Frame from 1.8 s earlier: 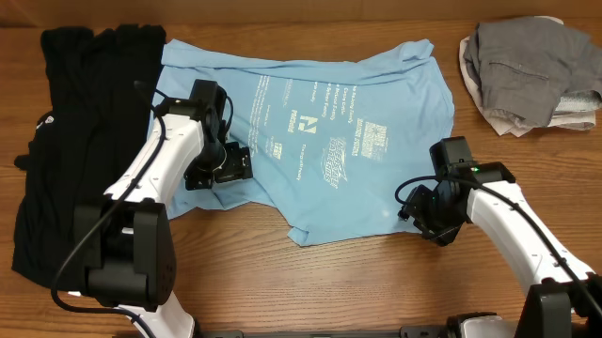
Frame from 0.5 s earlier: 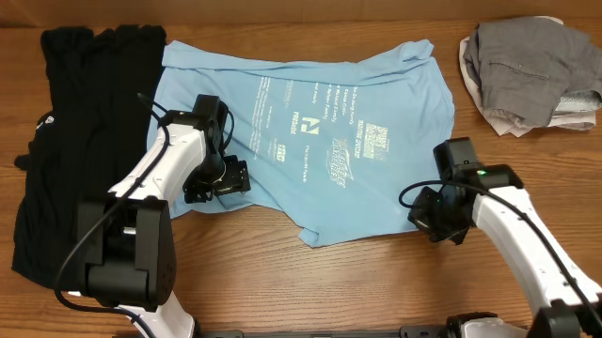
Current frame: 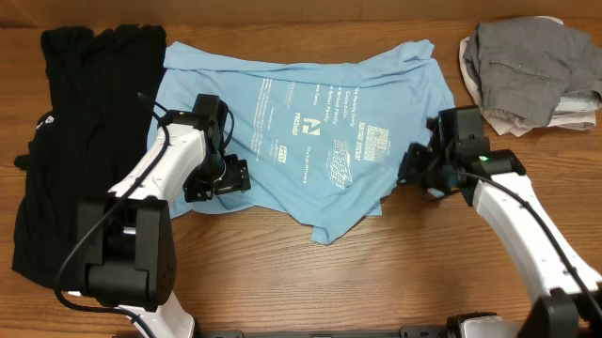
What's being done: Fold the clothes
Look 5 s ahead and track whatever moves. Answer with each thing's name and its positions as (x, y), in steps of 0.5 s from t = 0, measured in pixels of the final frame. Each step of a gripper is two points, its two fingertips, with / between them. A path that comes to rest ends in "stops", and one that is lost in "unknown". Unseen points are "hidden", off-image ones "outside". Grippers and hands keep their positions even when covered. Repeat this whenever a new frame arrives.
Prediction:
robot's left gripper: (206, 198)/(242, 189) (206, 197)/(242, 189) (205, 197)/(243, 188) (205, 196)/(243, 187) (206, 195)/(243, 186) (206, 195)/(243, 186) (206, 196)/(243, 186) (197, 200)/(234, 191) (189, 205)/(228, 195) (182, 237)/(221, 220) (162, 243)/(200, 220)
robot's right gripper: (401, 165)/(401, 165) (370, 155)/(402, 167) (383, 189)/(413, 196) (365, 214)/(387, 212) (367, 212)/(386, 211) (363, 208)/(381, 208) (379, 215)/(380, 215) (405, 225)/(405, 225) (424, 220)/(424, 220) (439, 237)/(440, 237) (437, 230)/(437, 230)

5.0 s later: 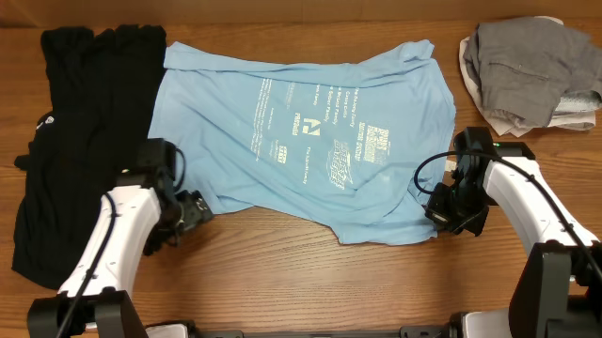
robot's left gripper: (162, 243)/(200, 220) (160, 222)/(189, 208) (162, 218)/(184, 208) (165, 218)/(181, 211) (163, 216)/(177, 210) (166, 220)/(178, 216) (167, 214)/(176, 210) (172, 218)/(172, 218) (153, 190)/(153, 190) (142, 192)/(143, 192) (128, 209)/(128, 209)
robot's right gripper: (437, 230)/(437, 230) (436, 227)/(436, 227) (436, 227)/(436, 227) (436, 226)/(436, 226) (436, 225)/(436, 225) (436, 225)/(436, 225) (435, 223)/(436, 223) (436, 225)/(436, 225) (448, 211)/(448, 211) (473, 221)/(473, 221) (494, 228)/(494, 228)

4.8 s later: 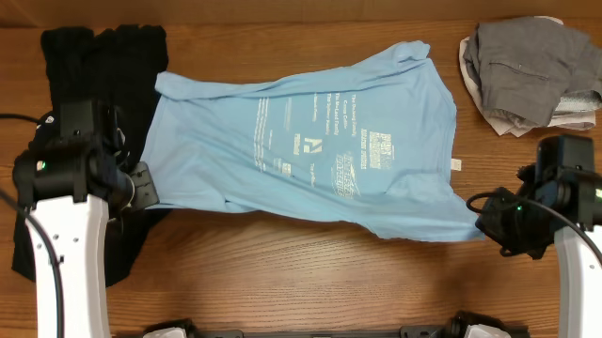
robot's left gripper: (133, 205)/(134, 205) (123, 216)/(123, 216) (133, 205)/(133, 205) (150, 188)/(150, 188) (159, 169)/(159, 169) (150, 174)/(174, 164) (138, 160)/(174, 146) (136, 156)/(173, 142) stops
robot's right gripper: (485, 230)/(485, 230) (508, 218)/(508, 218) (504, 180)/(504, 180) (468, 144)/(468, 144) (451, 117)/(451, 117) (427, 112)/(454, 123) (399, 143)/(428, 154) (385, 175)/(405, 183) (389, 178)/(400, 183) (391, 179)/(394, 181) (386, 163)/(386, 163)

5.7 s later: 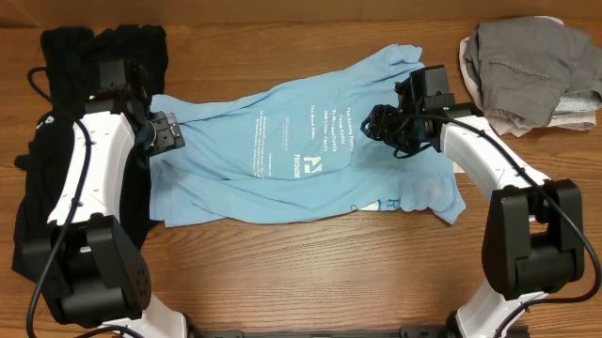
robot's left gripper: (136, 156)/(174, 142) (134, 156)/(177, 143) (139, 104)/(183, 92) (151, 95)/(189, 86) (149, 94)/(185, 84) (157, 110)/(190, 107) (151, 104)/(184, 101) (163, 106)/(171, 105) (161, 99)/(161, 99) (155, 83)/(155, 83) (166, 78)/(166, 78)
robot's right gripper: (361, 128)/(383, 137) (364, 123)/(392, 132) (374, 79)/(419, 86) (380, 80)/(426, 85) (380, 83)/(426, 88) (381, 85)/(426, 90) (382, 84)/(426, 89) (382, 84)/(426, 89) (386, 79)/(424, 83) (383, 66)/(417, 69) (389, 51)/(421, 55)

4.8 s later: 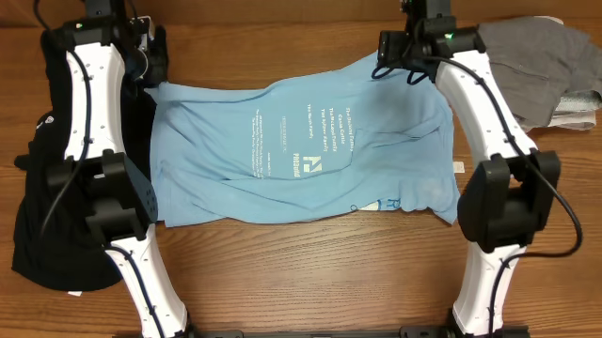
light blue t-shirt: (313, 146) (313, 146) (313, 146) (313, 146) (313, 145) (310, 153) (310, 158) (310, 164) stops
robot's left gripper: (160, 80)/(161, 80) (167, 77)/(167, 77) (166, 81)/(166, 81) (166, 82)/(166, 82) (165, 80)/(165, 80) (163, 97)/(163, 97) (161, 110)/(162, 110) (169, 119)/(169, 119) (170, 160)/(170, 160) (148, 173)/(186, 168) (147, 160)/(184, 153)
robot's right gripper: (383, 51)/(417, 53) (405, 53)/(435, 60) (399, 49)/(421, 57) (410, 57)/(410, 57) (430, 26)/(430, 26) (445, 57)/(445, 57) (462, 49)/(462, 49) (457, 122)/(457, 122) (458, 156)/(458, 156) (435, 167)/(469, 176) (428, 157)/(460, 166)

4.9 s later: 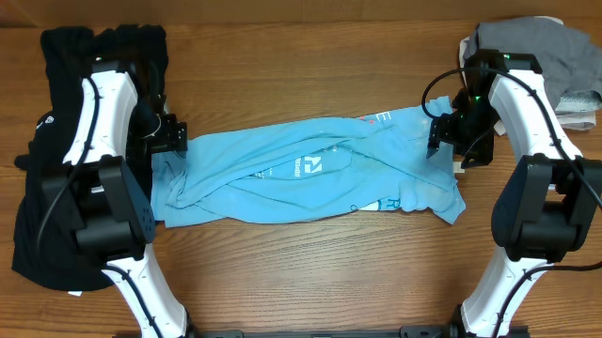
light blue t-shirt: (309, 168) (309, 168) (309, 168) (310, 168) (308, 164) (294, 162) (282, 164) (294, 164) (313, 164) (324, 163) (325, 163)
robot's left gripper: (148, 162)/(185, 155) (159, 174)/(191, 171) (177, 165)/(190, 163) (183, 166)/(198, 163) (184, 161)/(184, 161) (162, 141)/(162, 141) (147, 141)/(147, 140) (199, 129)/(199, 129) (260, 136)/(260, 136) (276, 134)/(312, 140) (224, 124)/(266, 128)
robot's right gripper: (428, 157)/(461, 166) (427, 155)/(459, 164) (426, 154)/(460, 163) (426, 154)/(460, 164) (426, 155)/(458, 164) (425, 148)/(443, 154) (412, 154)/(412, 154) (404, 154)/(404, 154) stops

